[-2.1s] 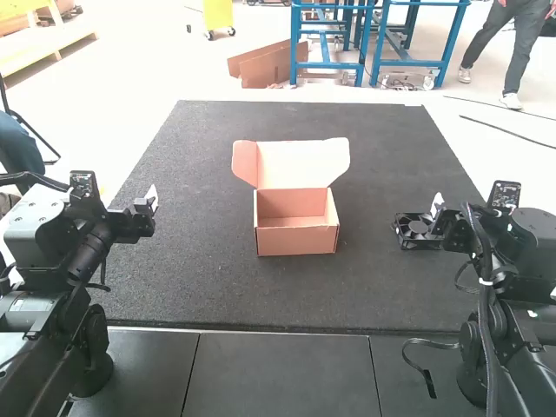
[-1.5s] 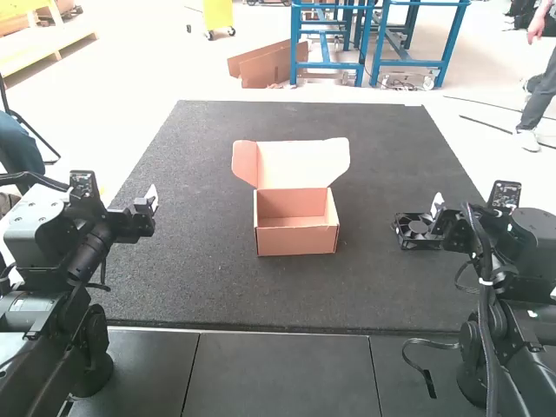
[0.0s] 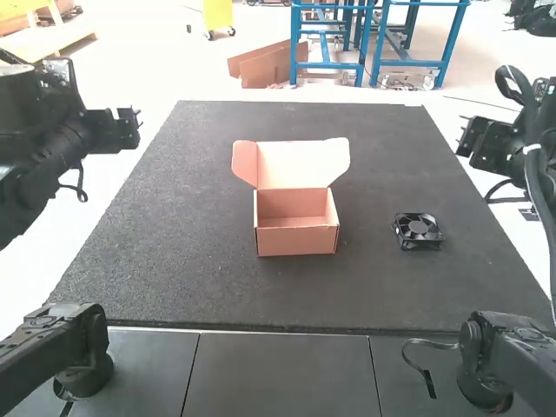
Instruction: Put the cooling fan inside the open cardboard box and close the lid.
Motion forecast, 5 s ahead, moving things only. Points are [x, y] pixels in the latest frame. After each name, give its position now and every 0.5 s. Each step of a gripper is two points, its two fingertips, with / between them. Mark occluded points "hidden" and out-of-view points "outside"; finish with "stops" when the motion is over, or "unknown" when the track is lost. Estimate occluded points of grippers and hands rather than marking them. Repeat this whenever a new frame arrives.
black cooling fan: [418, 231] [418, 231] [418, 231] [418, 231] [418, 231] [418, 231] [418, 231] [420, 231] [422, 232] [422, 232] [419, 202]
robot's left gripper: [88, 114]/[139, 111] [93, 115]/[143, 109] [110, 148]/[157, 145] [111, 148]/[158, 145] [111, 148]/[158, 145] [111, 147]/[158, 144] [111, 146]/[158, 143] [111, 147]/[158, 144] [111, 148]/[158, 145] [111, 152]/[158, 150] [115, 146]/[162, 143]
robot's right gripper: [466, 134]/[518, 144] [458, 129]/[508, 136] [453, 190]/[498, 191] [450, 214]/[493, 218] [441, 223]/[480, 227] [440, 220]/[478, 225] [439, 223]/[477, 228] [437, 230]/[475, 235] [440, 234]/[462, 237] [440, 235]/[440, 235] [439, 208]/[439, 208]

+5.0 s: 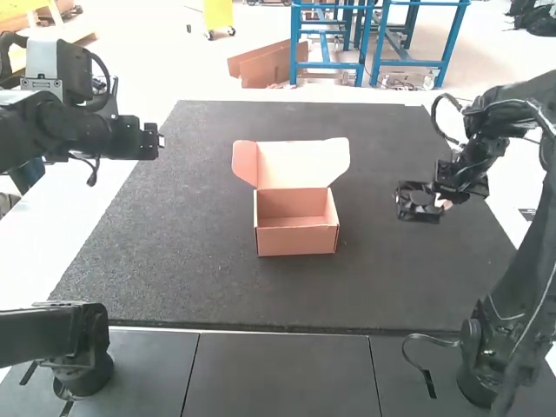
black cooling fan: [419, 202] [401, 140] [352, 154] [302, 168] [288, 192] [284, 217] [283, 222] stops
robot's left gripper: [115, 146]/[162, 143] [120, 153]/[166, 150] [122, 155]/[167, 152] [123, 160]/[168, 157] [123, 160]/[168, 157] [123, 159]/[168, 157] [127, 157]/[171, 153] [141, 156]/[182, 152] [172, 157]/[209, 155] [190, 158]/[225, 157] [207, 155]/[242, 155]
robot's right gripper: [439, 208]/[439, 208] [425, 147]/[425, 147] [352, 149]/[352, 149] [317, 174]/[317, 174] [312, 194]/[312, 194] [304, 211]/[322, 212] [276, 153]/[311, 162] [322, 126]/[356, 128] [324, 131]/[357, 131] [324, 132]/[356, 134] [332, 134]/[364, 138]

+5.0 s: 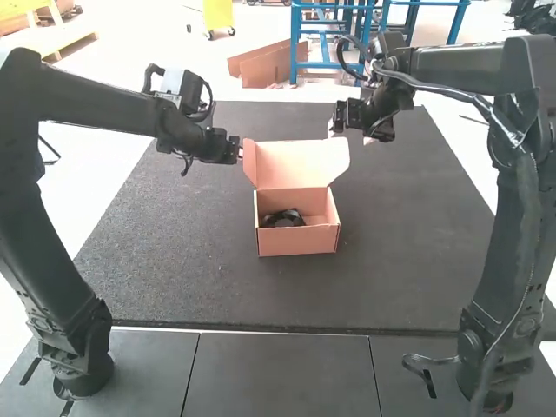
robot's left gripper: [207, 155]/[242, 155] [207, 149]/[243, 148] [229, 151]/[264, 150] [229, 151]/[264, 150] [229, 150]/[265, 149] [229, 150]/[265, 150] [227, 158]/[262, 158] [227, 153]/[263, 152] [227, 161]/[264, 161] [223, 168]/[260, 168] [224, 174]/[260, 175]
robot's right gripper: [332, 134]/[364, 138] [332, 135]/[361, 140] [337, 138]/[355, 141] [338, 141]/[344, 142] [340, 140]/[340, 140] [333, 142]/[333, 142] [328, 154]/[328, 154] [334, 163]/[334, 163] [332, 171]/[332, 171] [331, 178]/[331, 178] [333, 191]/[333, 191]

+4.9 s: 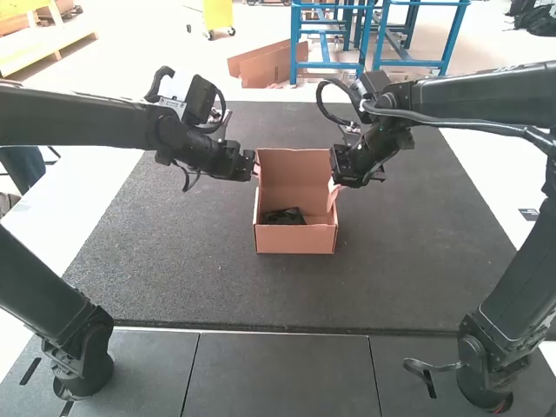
cardboard box with hinged lid: [296, 202] [297, 206] [297, 209] [297, 211] [297, 211] [297, 214] [296, 219] stops
robot's left gripper: [223, 171]/[260, 172] [218, 192]/[255, 194] [192, 181]/[231, 184] [200, 130]/[240, 131] [238, 123]/[277, 127] [245, 147]/[282, 154] [250, 188]/[286, 198] [249, 211]/[283, 223] [229, 94]/[271, 97] [181, 88]/[224, 90] [165, 132]/[206, 139]
robot's right gripper: [333, 188]/[333, 188] [337, 206]/[337, 206] [320, 185]/[354, 185] [380, 122]/[422, 124] [407, 129]/[452, 132] [416, 129]/[461, 133] [411, 140]/[455, 144] [410, 144]/[454, 149] [407, 144]/[451, 149] [404, 111]/[447, 114] [416, 151]/[461, 150]

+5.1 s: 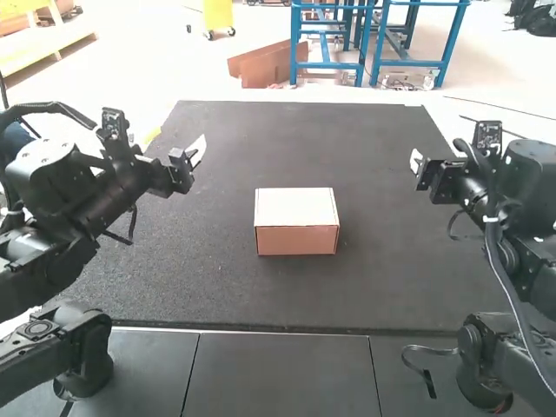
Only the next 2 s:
robot's left gripper: [160, 135]/[202, 142] [154, 162]/[196, 173] [153, 176]/[194, 187] [118, 186]/[163, 188] [112, 193]/[158, 193]
robot's right gripper: [417, 156]/[463, 154] [418, 180]/[465, 175] [423, 193]/[472, 189] [424, 197]/[472, 195] [424, 202]/[471, 201]

